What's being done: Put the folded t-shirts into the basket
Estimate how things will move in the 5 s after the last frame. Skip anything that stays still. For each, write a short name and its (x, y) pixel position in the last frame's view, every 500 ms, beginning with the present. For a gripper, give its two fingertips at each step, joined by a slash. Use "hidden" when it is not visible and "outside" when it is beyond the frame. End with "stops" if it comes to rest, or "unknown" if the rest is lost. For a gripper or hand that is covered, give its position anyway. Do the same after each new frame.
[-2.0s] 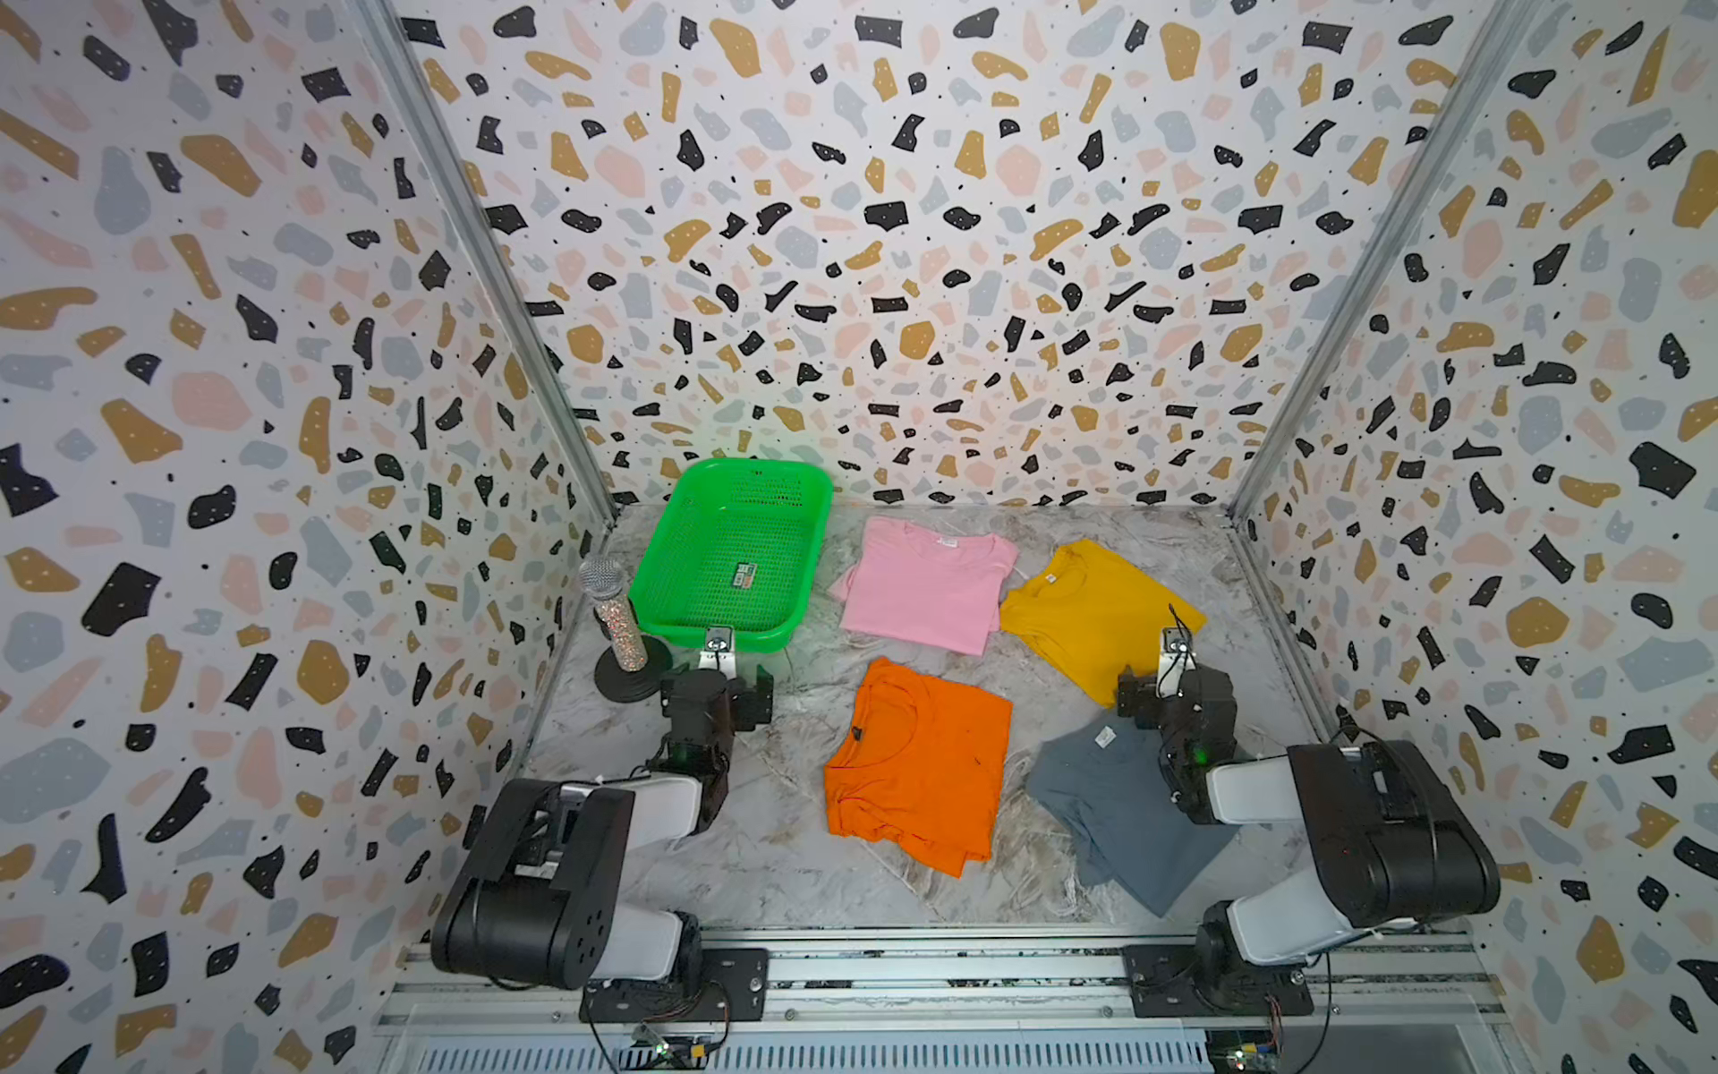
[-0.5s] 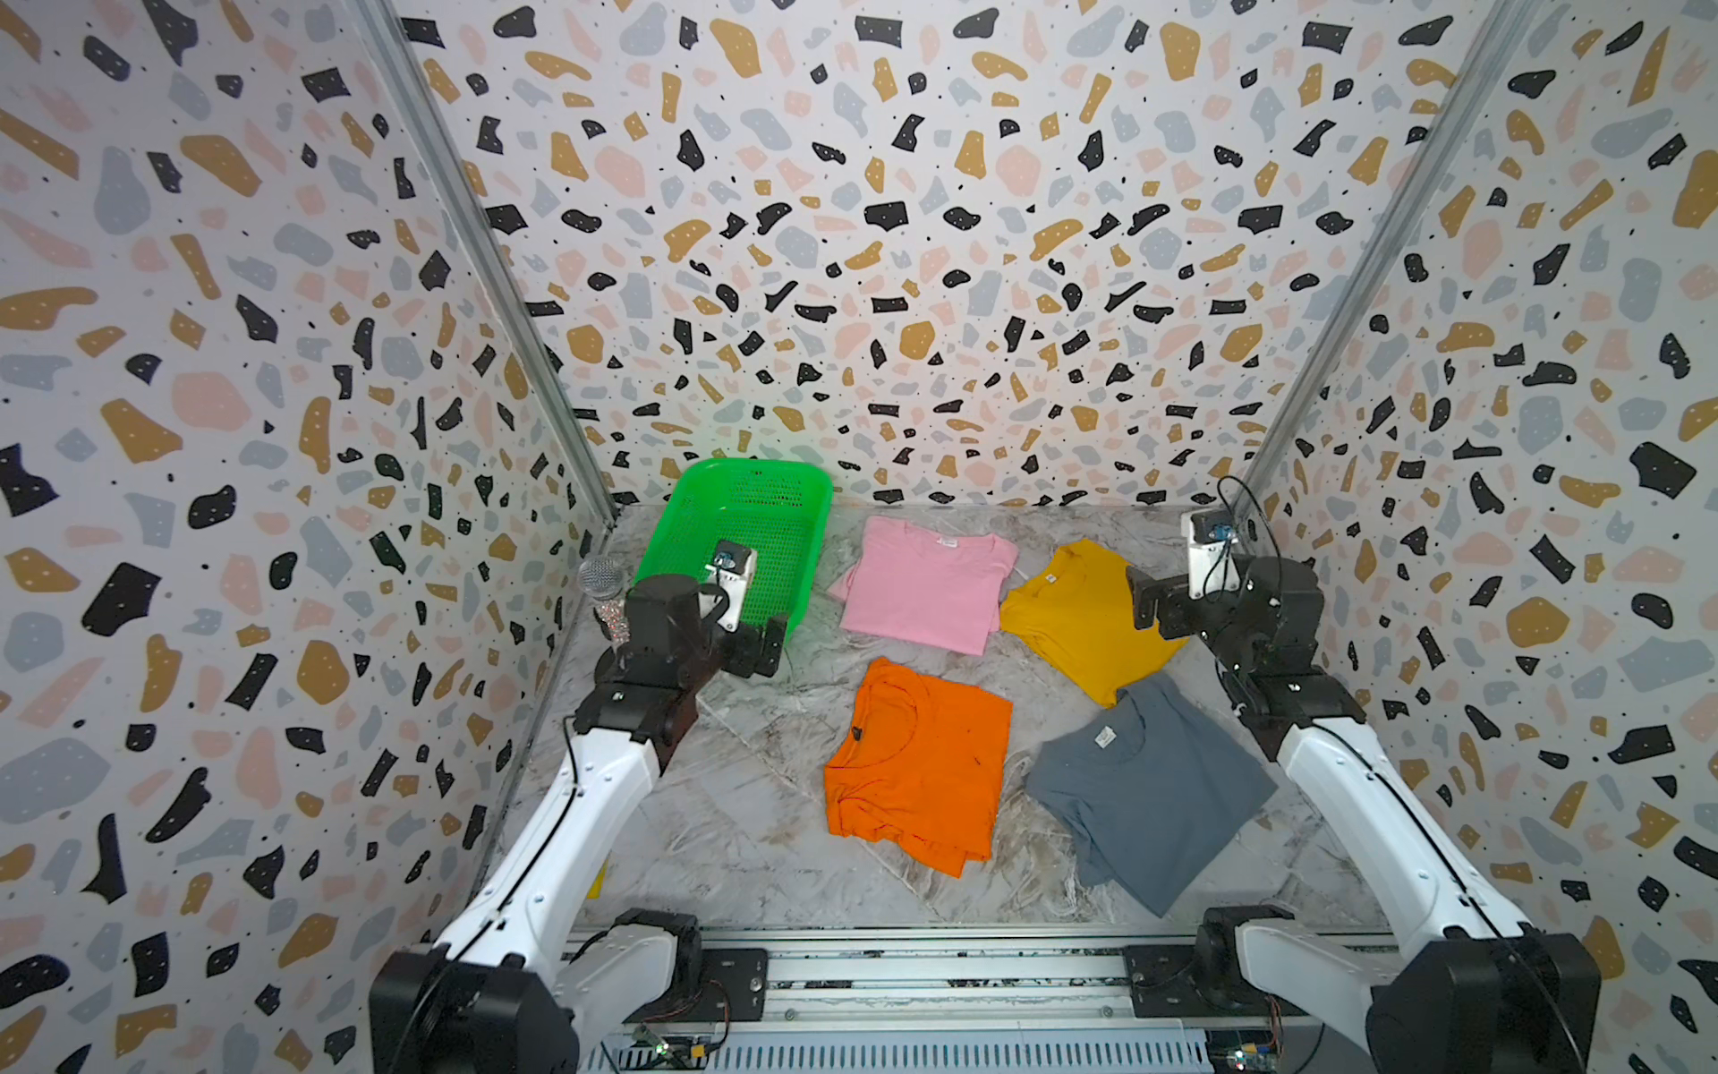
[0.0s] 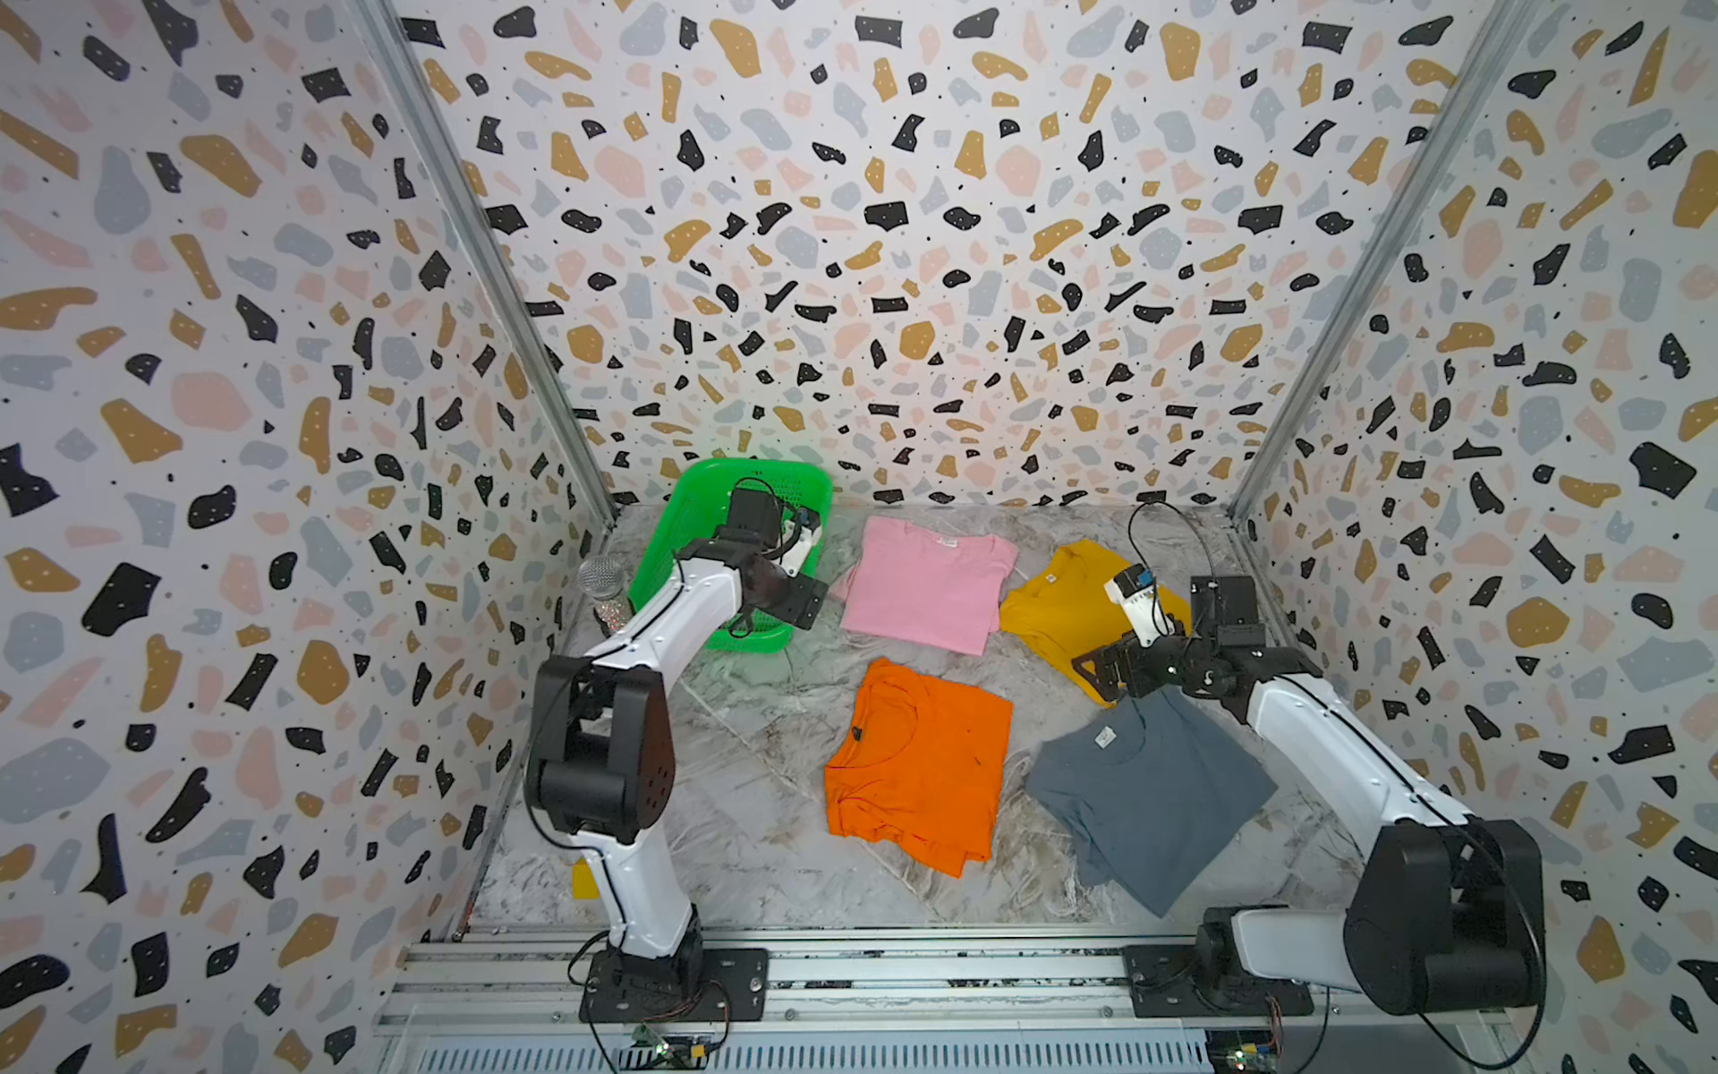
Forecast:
green plastic basket: (733, 553) (727, 553) (746, 556) (757, 562) stops
left gripper: (797, 618)/(821, 591) (797, 604)/(819, 585) (787, 626)/(808, 607) (800, 636)/(819, 617) (802, 642)/(821, 625) (766, 636)/(786, 623) (719, 641)/(741, 637) (692, 642)/(713, 642) (685, 642)/(706, 644) (697, 668)/(725, 656) (711, 695)/(746, 669)
right gripper: (1076, 663)/(1109, 701) (1076, 669)/(1109, 706) (1071, 677)/(1106, 712) (1071, 677)/(1106, 712) (1071, 679)/(1106, 714) (1069, 681)/(1106, 714) (1068, 682)/(1106, 714) (1068, 684)/(1106, 714) (1068, 687)/(1106, 717) (1030, 724)/(1067, 747) (988, 762)/(1026, 779)

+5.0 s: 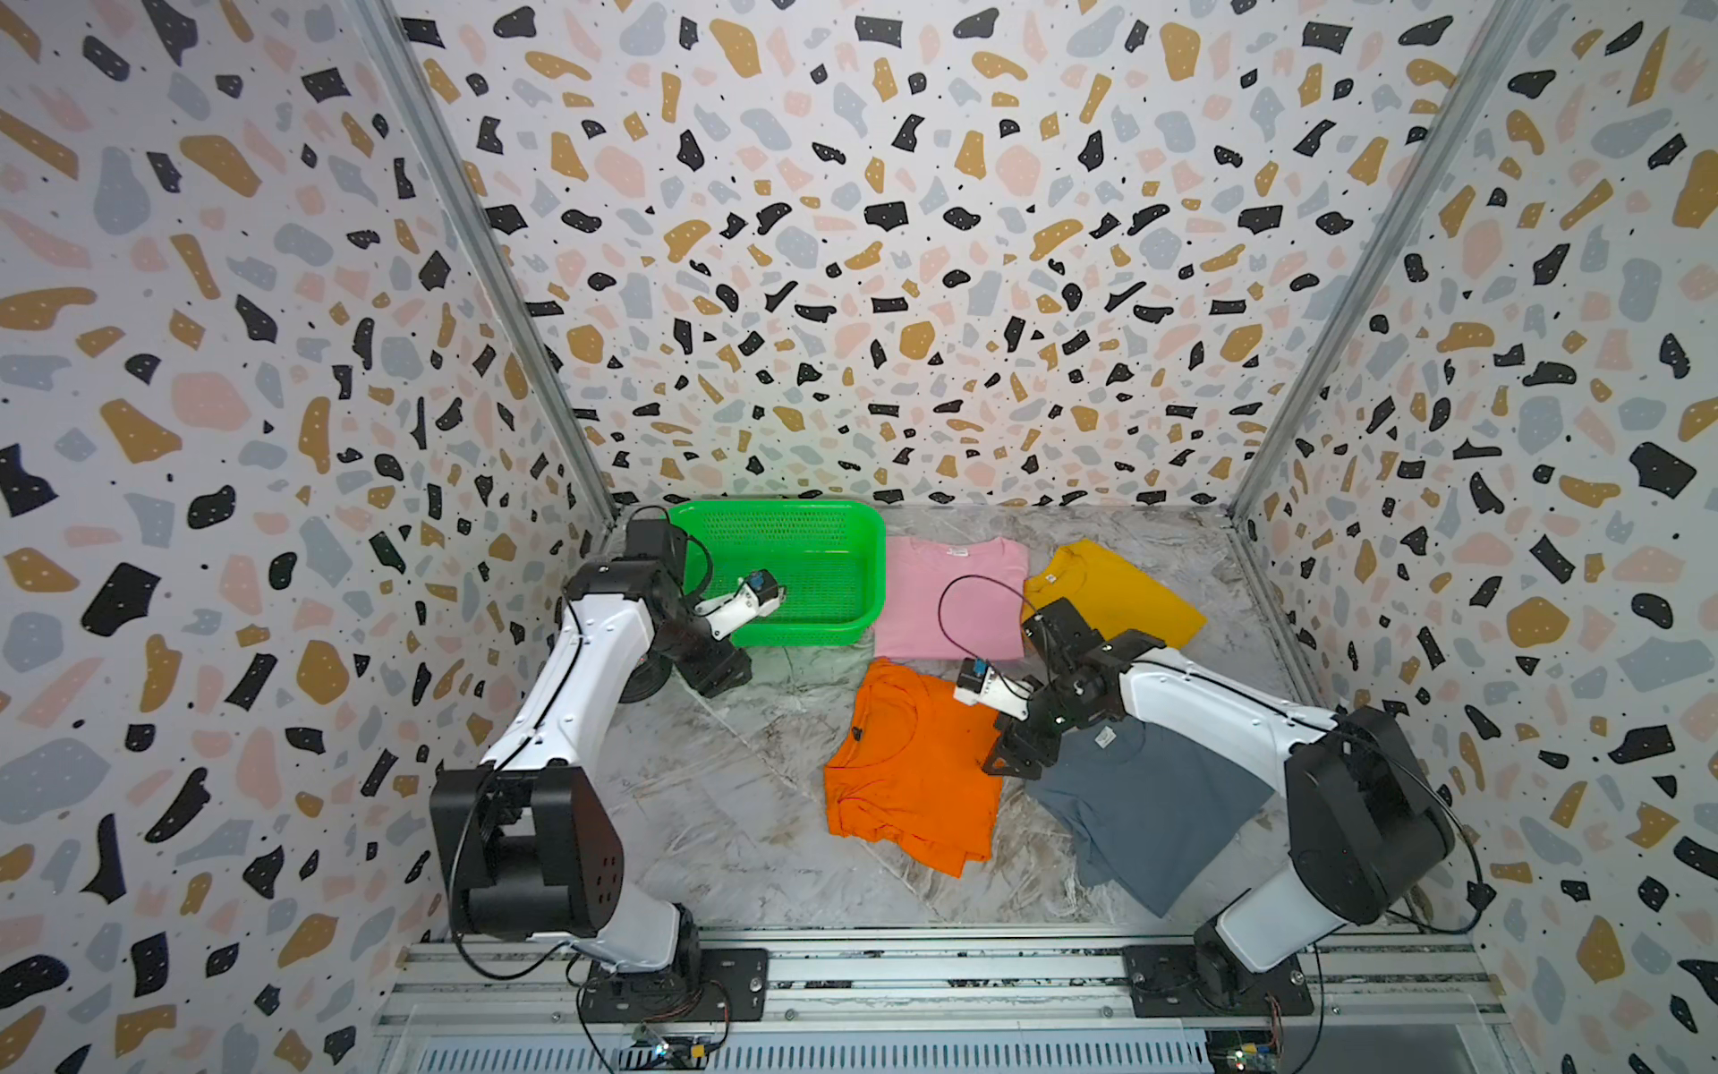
orange t-shirt: (918, 763) (901, 766) (894, 768) (895, 768) (898, 770) (892, 763) (897, 763) (899, 763) (891, 744) (853, 678) (781, 606)
left gripper: (711, 695)/(746, 669) (704, 715)/(733, 688) (715, 738)/(742, 713) (774, 785)/(802, 762) (793, 798)/(818, 788) (788, 752)/(811, 746) (802, 750)/(817, 742) (808, 748)/(819, 739) (802, 728)/(812, 720) (762, 668)/(772, 660) (692, 585)/(702, 575)
right gripper: (988, 763)/(1025, 779) (955, 837)/(983, 844) (936, 806)/(968, 810) (952, 770)/(985, 775) (975, 788)/(999, 793) (960, 806)/(986, 804) (949, 727)/(968, 730) (937, 694)/(951, 699) (932, 683)/(946, 688) (914, 630)/(928, 638) (855, 570)/(868, 581)

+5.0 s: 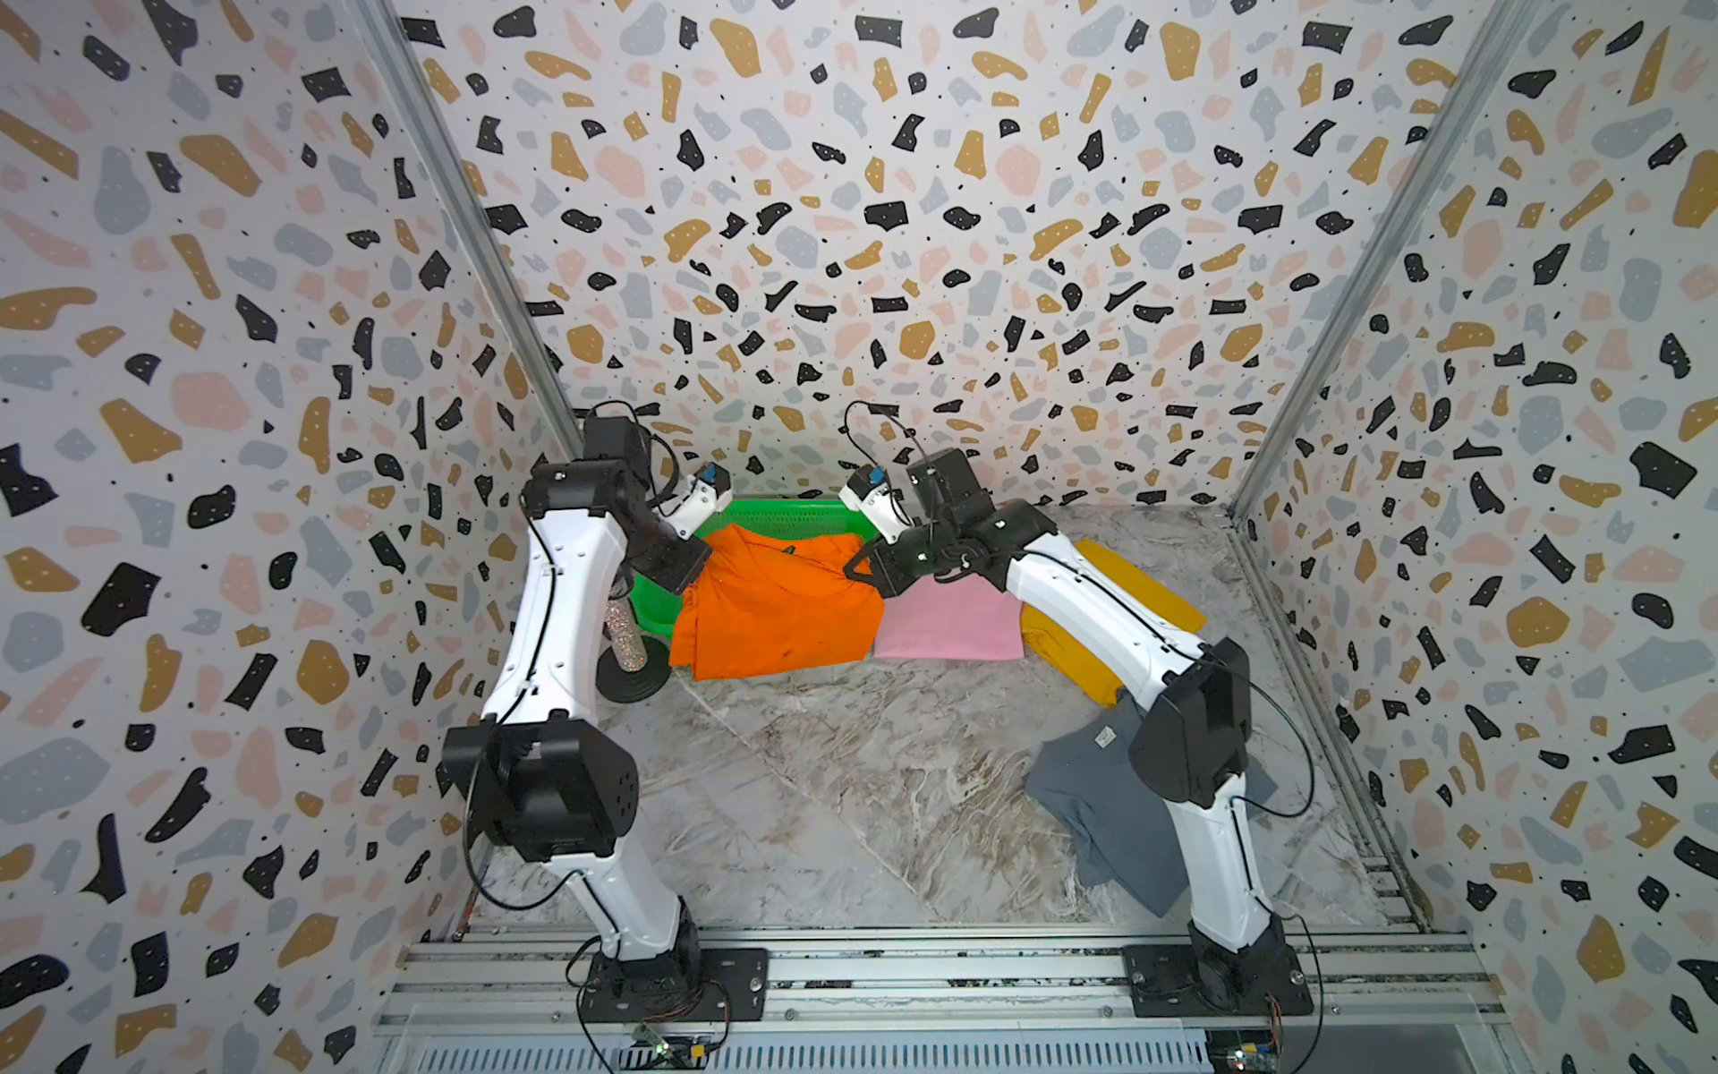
orange t-shirt: (776, 601) (764, 590) (757, 572) (768, 570) stops
pink t-shirt: (950, 599) (950, 599) (950, 599) (950, 599) (950, 599) (950, 599) (950, 599) (950, 599) (950, 606) (953, 674) (951, 716)
left gripper: (687, 580)/(698, 569) (685, 565)/(696, 556) (689, 552)/(700, 544) (697, 566)/(709, 557) (695, 574)/(711, 563) (691, 570)/(714, 554) (740, 584)/(764, 560) (768, 610)/(795, 586) (772, 619)/(798, 595) (793, 631)/(814, 610) (848, 593)/(867, 577)
right gripper: (851, 567)/(864, 577) (841, 551)/(853, 560) (840, 543)/(850, 551) (844, 552)/(855, 563) (848, 558)/(864, 571) (846, 554)/(871, 574) (896, 537)/(928, 564) (964, 621)/(993, 640) (971, 641)/(994, 655) (991, 717)/(1013, 727) (1000, 755)/(1024, 766)

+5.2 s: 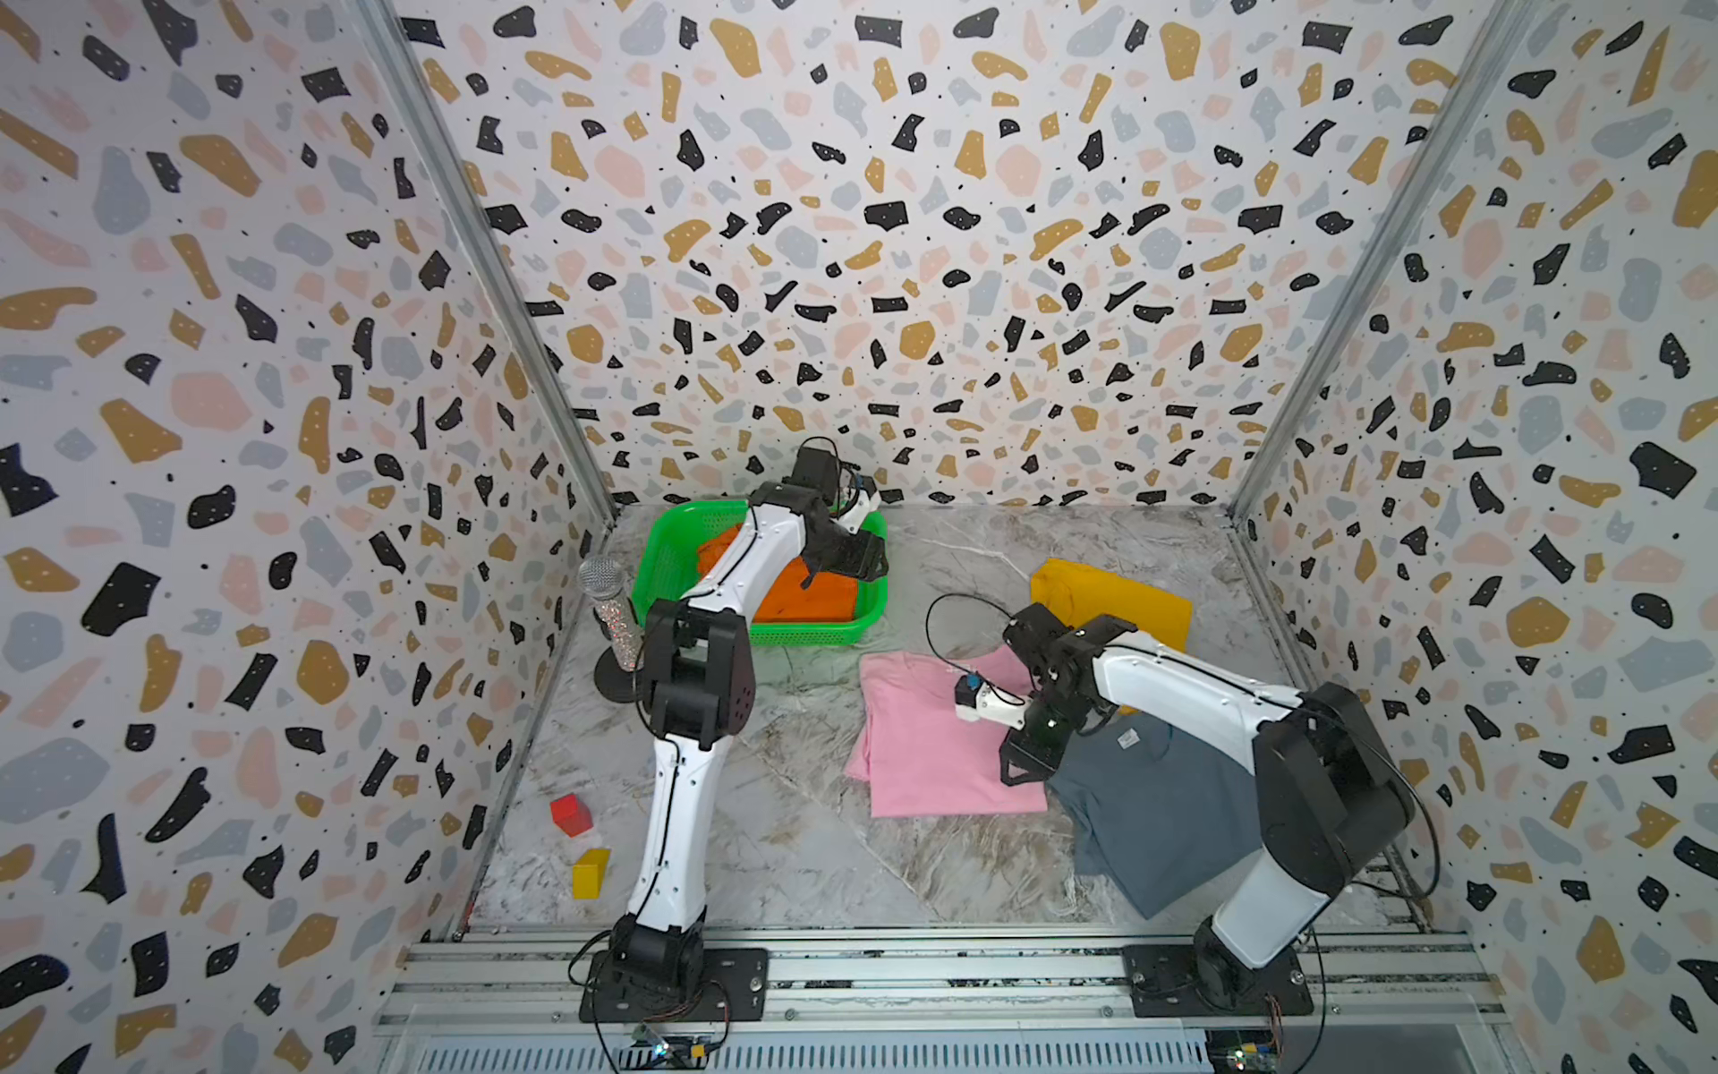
green plastic basket: (762, 569) (813, 571) (853, 573) (867, 575) stops
orange t-shirt: (776, 575) (821, 576) (857, 576) stops
pink t-shirt: (950, 733) (950, 733) (950, 733) (950, 733) (952, 733) (940, 749) (913, 782) stops
left gripper: (870, 577)/(889, 564) (928, 581)/(946, 566) (961, 579)/(982, 562) (921, 640)/(949, 621) (884, 751)/(915, 737) (879, 803)/(909, 796) (836, 824)/(870, 816) (807, 788)/(843, 767) (805, 756)/(835, 731) (815, 753)/(836, 736) (821, 749)/(835, 738)
right gripper: (1004, 771)/(1028, 781) (1032, 747)/(1062, 761) (1047, 730)/(1082, 747) (1055, 713)/(1091, 735) (1070, 702)/(1105, 729) (1080, 700)/(1115, 729) (1062, 710)/(1098, 735) (1004, 725)/(1041, 746) (960, 721)/(993, 743) (959, 727)/(982, 742) (962, 726)/(979, 737)

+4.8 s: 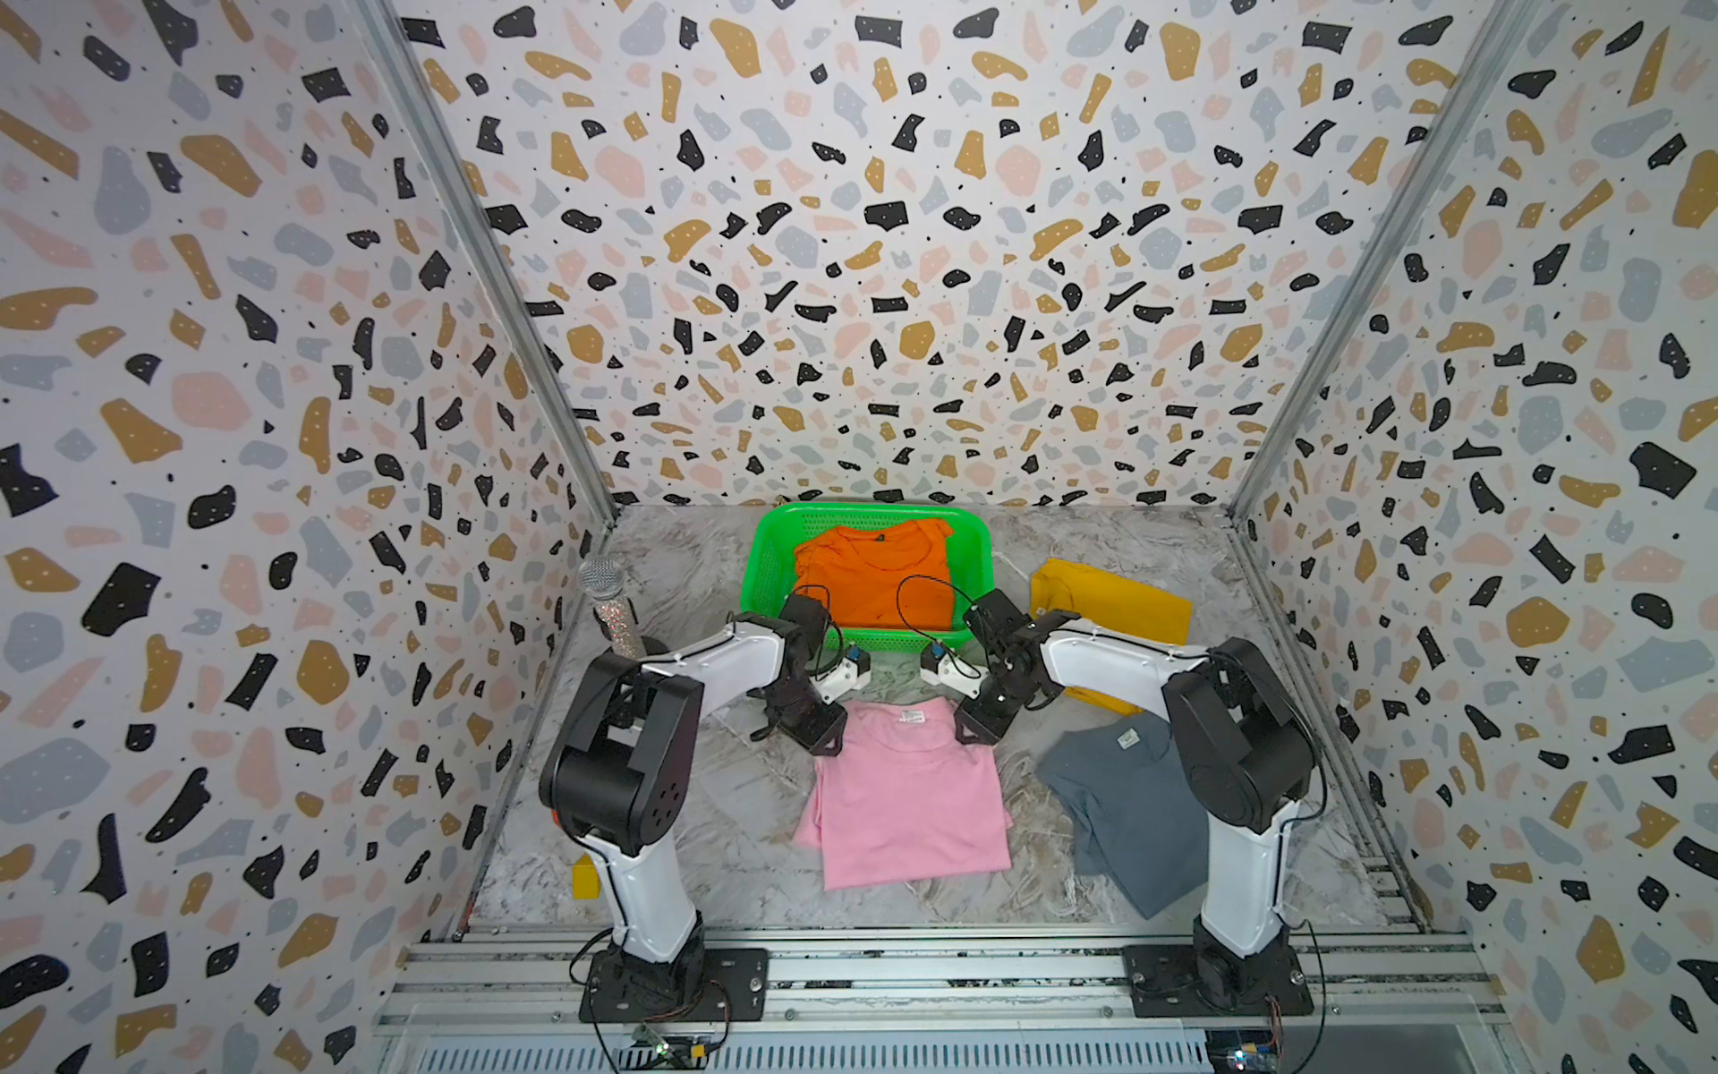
pink t-shirt: (907, 789) (905, 773) (893, 707) (875, 622) (877, 600) (872, 581) stops
left gripper: (821, 752)/(835, 741) (819, 734)/(833, 724) (808, 682)/(822, 672) (784, 607)/(798, 597) (793, 576)/(804, 565) (800, 560)/(811, 549) (805, 561)/(819, 550) (795, 564)/(816, 545) (789, 564)/(813, 542) (778, 609)/(808, 583) (784, 694)/(813, 664)
right gripper: (961, 730)/(977, 741) (962, 712)/(978, 722) (957, 663)/(970, 672) (950, 586)/(960, 597) (941, 554)/(952, 565) (932, 550)/(943, 560) (926, 556)/(940, 567) (931, 550)/(956, 572) (948, 542)/(974, 564) (1031, 609)/(1063, 642) (1110, 799)/(1151, 813)

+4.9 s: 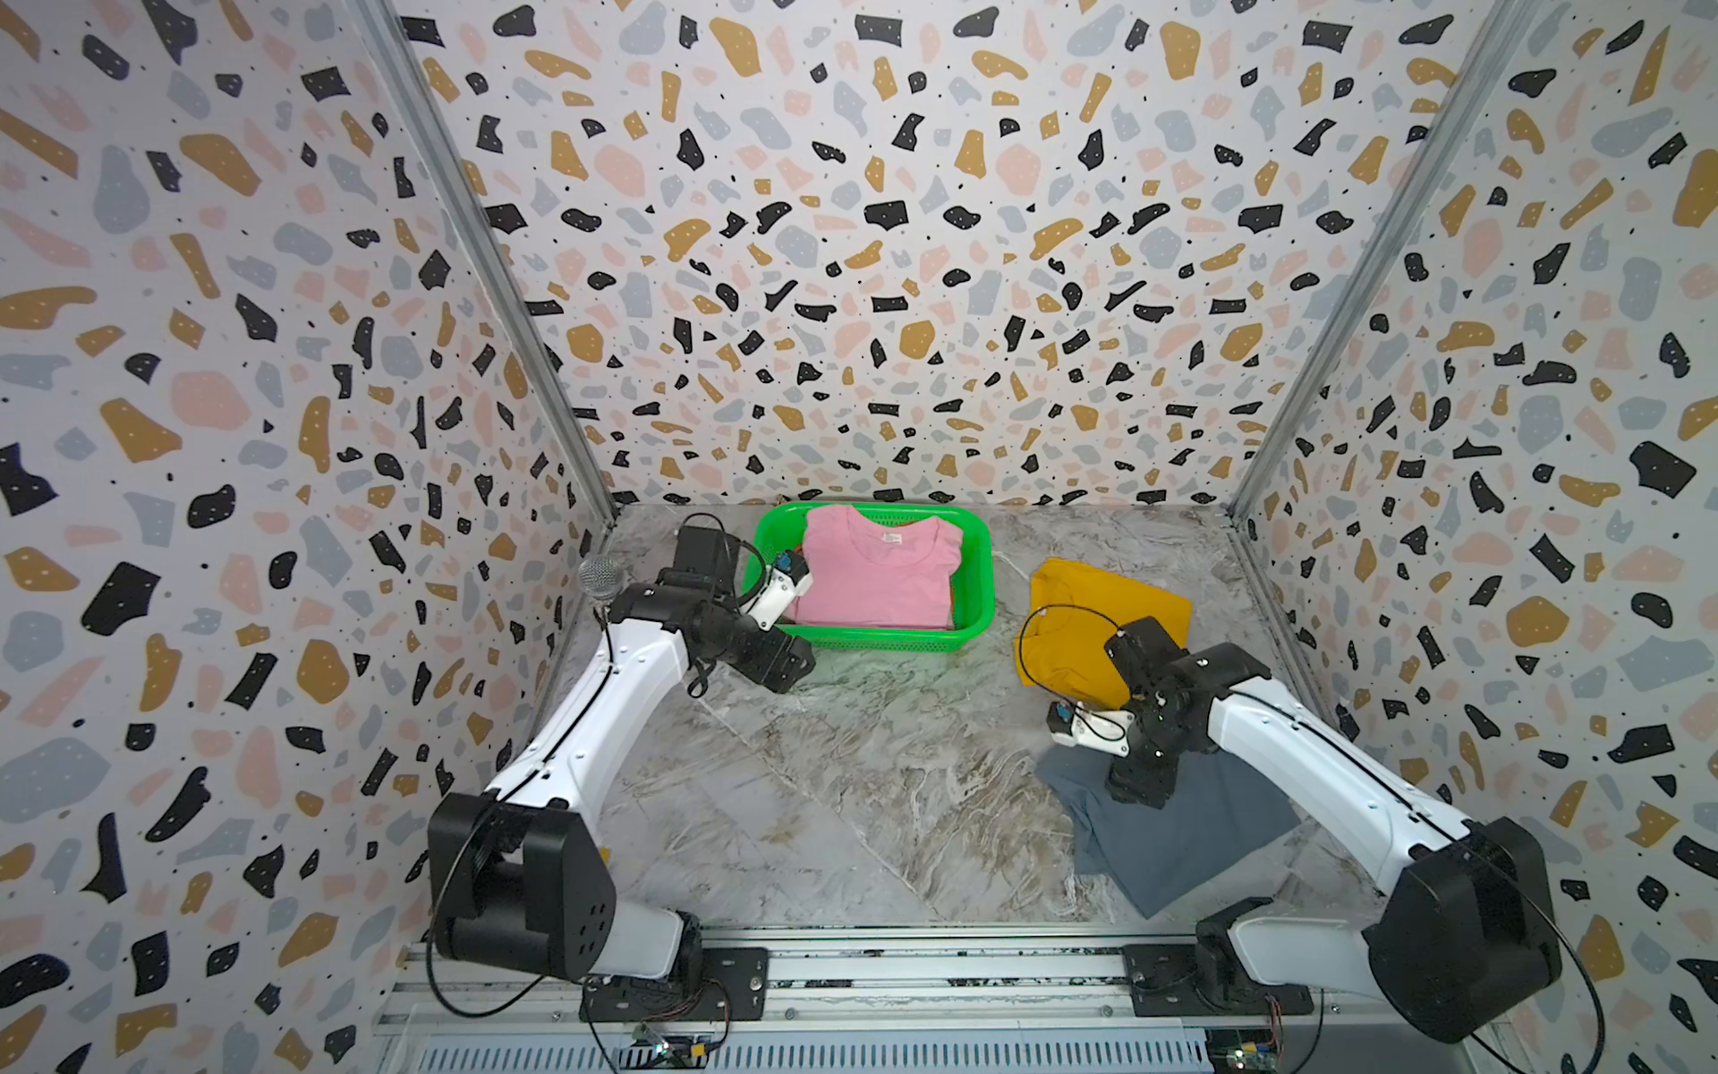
grey-blue t-shirt: (1165, 797) (1154, 805) (1039, 802) (934, 779) (934, 779) (940, 784) (942, 785) (945, 787) (945, 787) (945, 785) (939, 756)
left gripper: (784, 693)/(813, 663) (784, 698)/(813, 669) (747, 695)/(773, 665) (727, 699)/(751, 665) (794, 757)/(824, 728) (789, 767)/(821, 738) (821, 756)/(853, 730) (851, 747)/(883, 723) (854, 751)/(882, 731) (855, 745)/(869, 737) (838, 724)/(851, 714)
right gripper: (1109, 787)/(1152, 803) (1114, 848)/(1146, 854) (991, 824)/(1025, 825) (914, 776)/(954, 779) (1009, 779)/(1044, 787) (1038, 837)/(1072, 840) (1020, 782)/(1052, 794) (1004, 730)/(1034, 751) (1009, 725)/(1035, 744) (1004, 731)/(1017, 739) (1004, 702)/(1017, 712)

